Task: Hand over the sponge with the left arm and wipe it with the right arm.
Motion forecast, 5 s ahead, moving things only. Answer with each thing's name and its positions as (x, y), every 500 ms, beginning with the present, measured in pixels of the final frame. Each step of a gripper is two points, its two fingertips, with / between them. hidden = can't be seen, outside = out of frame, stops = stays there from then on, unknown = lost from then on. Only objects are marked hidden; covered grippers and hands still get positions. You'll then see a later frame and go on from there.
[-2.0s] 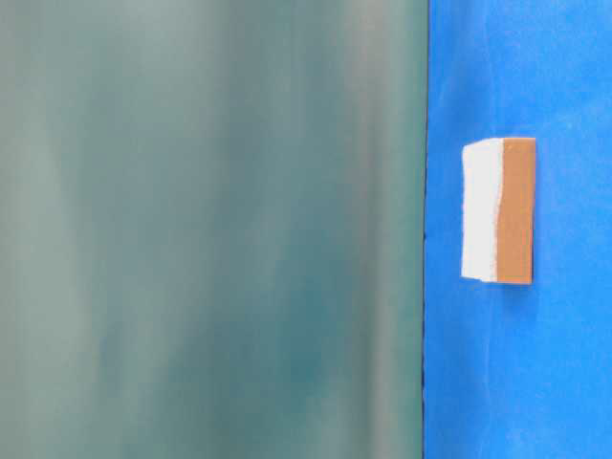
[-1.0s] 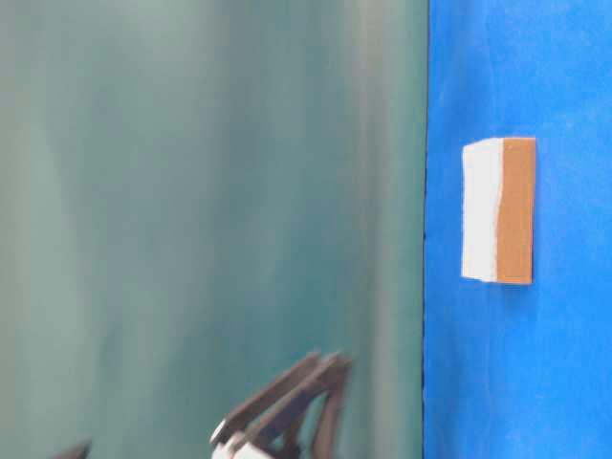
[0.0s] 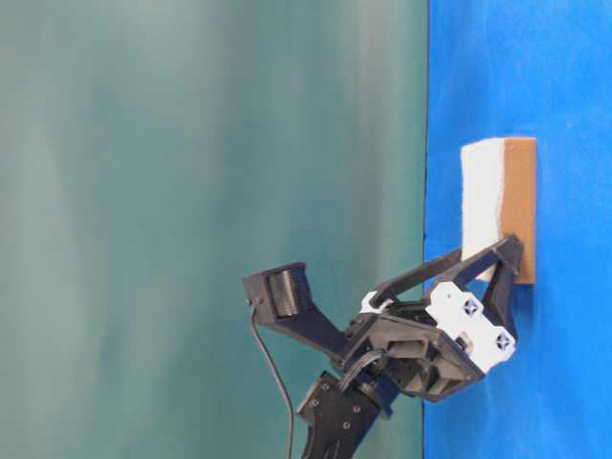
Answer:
orange and white sponge: (498, 210) (455, 217) (411, 223) (358, 241) (361, 242) (362, 242) (374, 245) (382, 247) (387, 246) (365, 212) (440, 204)
left gripper: (518, 239)/(473, 249) (466, 247)/(436, 253) (415, 255)/(398, 257) (365, 288)/(346, 289) (368, 290)/(349, 290) (369, 290)/(350, 290) (373, 291)/(353, 290) (370, 288)/(351, 288) (362, 286)/(333, 272) (288, 415)/(268, 374) (258, 456)/(245, 410)
right gripper: outside outside outside outside outside (250, 173)/(238, 176) (344, 221)/(318, 221) (374, 238)/(353, 236) (371, 235)/(358, 230) (350, 201)/(337, 196) (428, 193)/(412, 188)

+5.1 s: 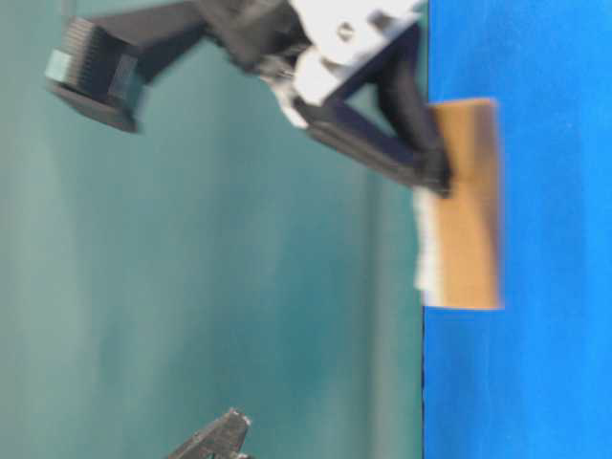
orange and white sponge: (458, 204) (562, 203) (558, 201) (518, 199) (513, 197) (515, 196) (516, 195) (536, 201) (545, 203) stops
right gripper: (447, 193)/(430, 188) (553, 195)/(534, 193) (545, 197)/(530, 194) (506, 195)/(493, 191) (503, 194)/(490, 190) (502, 194)/(490, 190) (502, 193)/(490, 189) (530, 194)/(513, 190) (540, 196)/(522, 192) (535, 198)/(519, 194) (531, 200)/(516, 196)

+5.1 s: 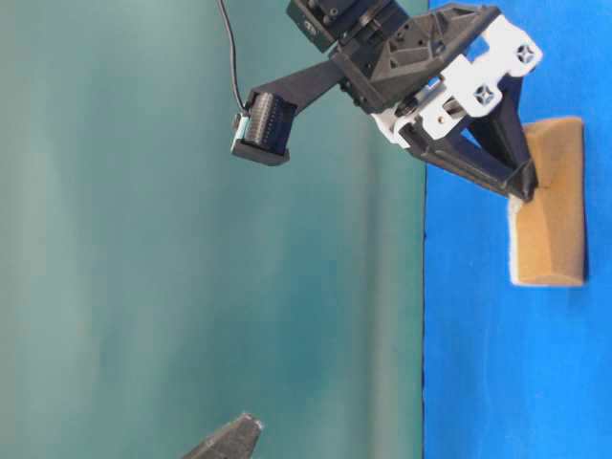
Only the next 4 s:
orange and white sponge: (547, 202) (551, 203) (557, 204) (568, 203) (574, 202) stops
left gripper: (260, 457)/(254, 417) (260, 457)/(254, 417) (260, 457)/(254, 417) (260, 457)/(254, 417) (260, 457)/(254, 417) (252, 457)/(246, 427) (239, 457)/(234, 441) outside outside
right gripper: (530, 200)/(515, 196) (536, 200)/(520, 197) (554, 198)/(526, 198) (525, 188)/(484, 194) (428, 172)/(394, 179) (378, 151)/(350, 161) (357, 133)/(331, 146) outside outside

